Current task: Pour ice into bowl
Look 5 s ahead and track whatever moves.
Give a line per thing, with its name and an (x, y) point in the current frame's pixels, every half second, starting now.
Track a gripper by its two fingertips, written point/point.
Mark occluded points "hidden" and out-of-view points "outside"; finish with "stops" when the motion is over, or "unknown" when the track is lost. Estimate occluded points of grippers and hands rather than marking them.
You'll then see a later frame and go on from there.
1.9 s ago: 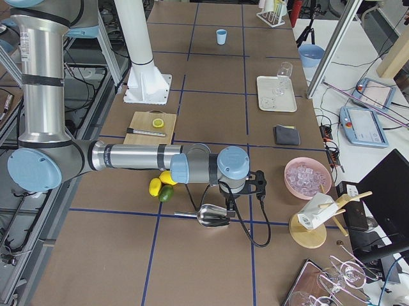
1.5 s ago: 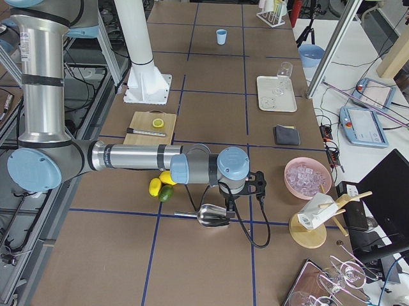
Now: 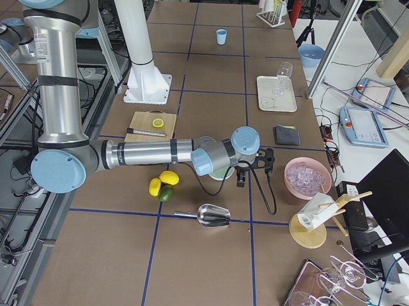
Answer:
pale green bowl: (220, 168) (220, 168) (220, 168) (220, 168) (220, 168) (224, 152) (229, 128) (228, 105) (223, 81) (220, 64) (219, 63)
robot's left gripper: outside/(230, 5) (229, 5)/(228, 11) (227, 8)/(226, 14) (225, 9)/(225, 15) (225, 9)/(224, 16) (224, 10)/(224, 17) (220, 15)/(220, 22) (214, 23)/(214, 29) (213, 30)/(214, 36) (215, 32)/(216, 38) (218, 30)/(219, 36)
robot's right gripper: (241, 160)/(239, 181) (225, 165)/(223, 184) (218, 170)/(217, 188) (216, 172)/(215, 188) (216, 177)/(215, 183) (216, 172)/(216, 173) (223, 143)/(223, 144) (225, 104)/(225, 105) (217, 81)/(217, 82) (214, 71)/(214, 72) (216, 71)/(216, 71)

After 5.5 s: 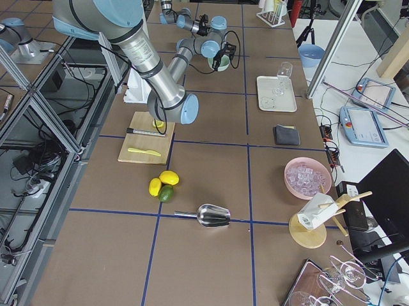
light blue cup: hidden hidden hidden hidden hidden (227, 28) (227, 29) (227, 30) (227, 32) (226, 36) (224, 40)
robot's left gripper: (218, 35)/(219, 41) (220, 36)/(221, 42) (222, 33)/(223, 39) (223, 34)/(224, 40) (225, 33)/(226, 37) (228, 25)/(229, 30) (228, 23)/(229, 28) (229, 24)/(229, 29) (231, 32)/(230, 39) (229, 40)/(227, 48) (228, 37)/(227, 47)
robot's right gripper: (216, 70)/(216, 70) (216, 69)/(216, 69) (215, 68)/(215, 69) (214, 68)/(214, 68) (215, 68)/(215, 69) (217, 71)/(217, 71) (219, 69)/(218, 73) (220, 61)/(217, 72) (221, 74)/(218, 87) (219, 81)/(216, 94) (219, 81)/(216, 94)

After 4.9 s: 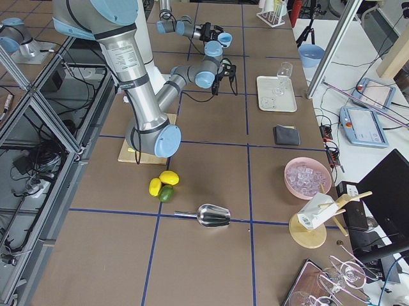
robot's left gripper: (228, 38)/(227, 47) (228, 36)/(227, 46) (227, 37)/(225, 46) (226, 39)/(223, 47) (226, 38)/(224, 45) (226, 37)/(224, 43) (226, 35)/(225, 41) (226, 35)/(225, 41) (226, 34)/(225, 40) (226, 33)/(224, 39) (225, 32)/(221, 39)

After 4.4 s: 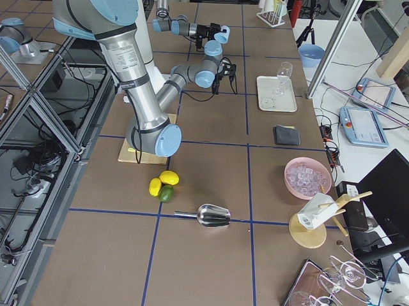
light blue cup: (222, 34) (221, 34) (219, 33) (218, 30) (216, 28) (216, 24) (217, 23) (218, 22) (219, 24) (220, 26) (220, 28)
robot's left gripper: (226, 32)/(224, 39) (225, 31)/(222, 39) (225, 32)/(221, 40) (223, 28)/(218, 38) (220, 26)/(216, 34) (220, 22)/(216, 29) (219, 23)/(217, 27) (220, 23)/(218, 26) (221, 24)/(220, 27) (222, 27)/(221, 31) (223, 27)/(222, 32)
robot's right gripper: (220, 80)/(217, 94) (219, 80)/(216, 93) (219, 80)/(216, 93) (219, 80)/(216, 93) (219, 80)/(216, 93) (219, 80)/(216, 93) (219, 80)/(216, 93) (219, 79)/(216, 92) (221, 75)/(218, 88) (225, 67)/(222, 79) (223, 65)/(220, 75)

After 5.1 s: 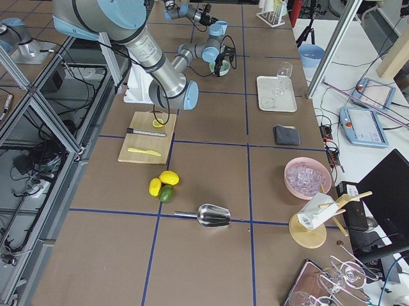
pale green bowl: (219, 67) (219, 67) (220, 66) (222, 64) (224, 62) (226, 60) (225, 60) (225, 60) (225, 63) (224, 72) (223, 83)
robot's left gripper: (223, 27)/(222, 32) (223, 29)/(223, 34) (224, 30)/(223, 35) (224, 32)/(223, 37) (223, 32)/(223, 38) (223, 32)/(222, 38) (223, 31)/(222, 38) (223, 30)/(222, 37) (227, 25)/(226, 32) (236, 14)/(234, 22) (244, 3)/(241, 12)
robot's right gripper: (222, 65)/(219, 76) (218, 70)/(216, 79) (218, 74)/(218, 76) (221, 72)/(221, 73) (224, 69)/(224, 70) (224, 68)/(224, 69) (224, 68)/(224, 68) (224, 68)/(224, 69) (223, 68)/(223, 69) (224, 78)/(224, 79) (219, 96)/(219, 97)

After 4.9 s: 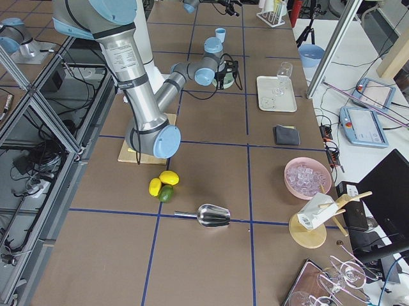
pale green bowl: (223, 79) (221, 109) (219, 139) (218, 158) (217, 160) (216, 163) (216, 164) hidden hidden hidden (216, 164)
robot's left gripper: (243, 4)/(240, 14) outside/(246, 4) outside/(243, 4) outside/(242, 5) outside/(241, 5) outside/(241, 6) outside/(240, 6) outside/(238, 3) outside/(235, 1) outside outside
robot's right gripper: (220, 94)/(219, 95) (217, 116)/(217, 117) (219, 149)/(219, 150) (217, 172)/(217, 173) (219, 170)/(218, 179) (222, 165)/(221, 184) (226, 166)/(227, 185) (221, 181)/(226, 202) (217, 185)/(220, 207) (222, 186)/(226, 208) (221, 194)/(225, 217)

